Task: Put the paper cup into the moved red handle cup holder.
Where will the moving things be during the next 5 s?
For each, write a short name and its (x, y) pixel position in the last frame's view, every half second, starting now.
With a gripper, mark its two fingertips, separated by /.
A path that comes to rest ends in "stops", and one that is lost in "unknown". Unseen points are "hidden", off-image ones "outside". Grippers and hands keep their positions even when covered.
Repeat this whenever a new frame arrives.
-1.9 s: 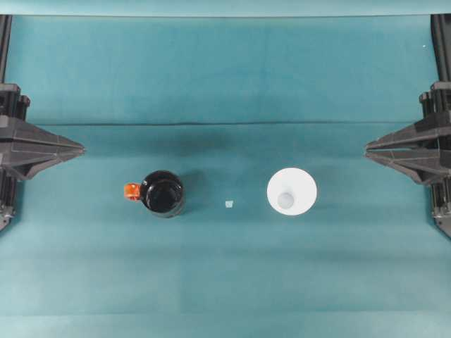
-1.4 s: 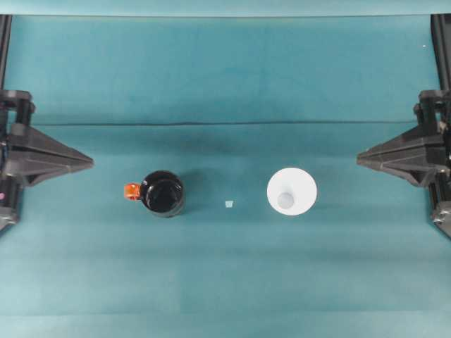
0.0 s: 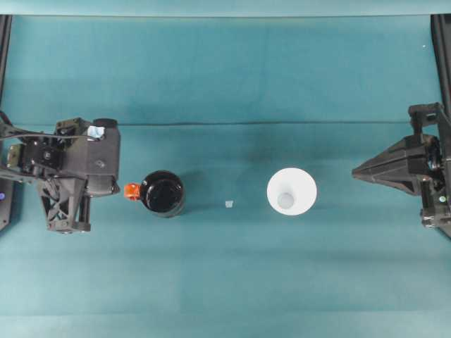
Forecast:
black cup holder with red handle: (161, 194) (161, 194) (161, 194) (161, 194) (161, 194) (163, 194) (177, 190) (203, 191) (228, 193) stops
robot's left gripper: (122, 190)/(122, 191) (127, 170)/(123, 217) (139, 170)/(137, 214) (142, 173)/(140, 215) (145, 181)/(144, 205) (143, 192)/(142, 203) (164, 180)/(164, 193) (206, 182)/(205, 194) (211, 185)/(210, 197) (207, 185)/(206, 196) (212, 185)/(211, 197)

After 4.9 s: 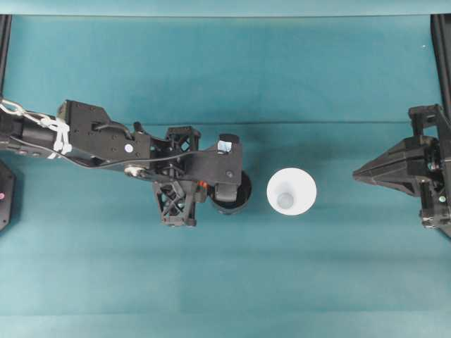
robot's left gripper: (211, 185)/(211, 197) (215, 175)/(213, 206) (211, 173)/(208, 214) (185, 157)/(180, 203) (146, 152)/(140, 201) (141, 151)/(135, 201) stops
robot's right gripper: (357, 174)/(357, 174) (357, 174)/(357, 174) (358, 174)/(358, 174) (359, 175)/(359, 174) (356, 167)/(356, 167) (338, 169)/(342, 146) (307, 179)/(323, 134) (296, 187)/(314, 146) (290, 192)/(308, 153) (292, 182)/(298, 170) (294, 181)/(294, 180)

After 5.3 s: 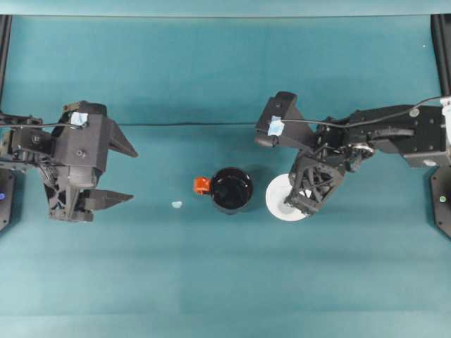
white paper cup: (290, 197) (275, 171) (251, 167) (238, 179) (229, 189) (230, 189) stops
robot's right gripper: (295, 182)/(295, 182) (285, 150)/(285, 150) (253, 144)/(253, 144) (236, 164)/(236, 164) (235, 171)/(235, 171) (235, 170)/(235, 170) (230, 186)/(239, 164) (223, 195)/(239, 157) (224, 185)/(240, 144) (260, 179)/(271, 134) (283, 180)/(290, 133)

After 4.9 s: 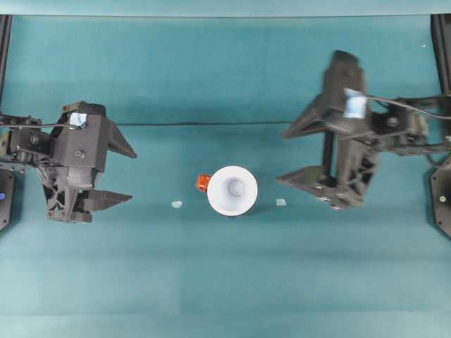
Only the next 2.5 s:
robot's right gripper: (275, 179)/(283, 131) (301, 181)/(308, 133) (305, 182)/(311, 134) (305, 183)/(311, 135) (312, 184)/(318, 136) (313, 184)/(319, 137)

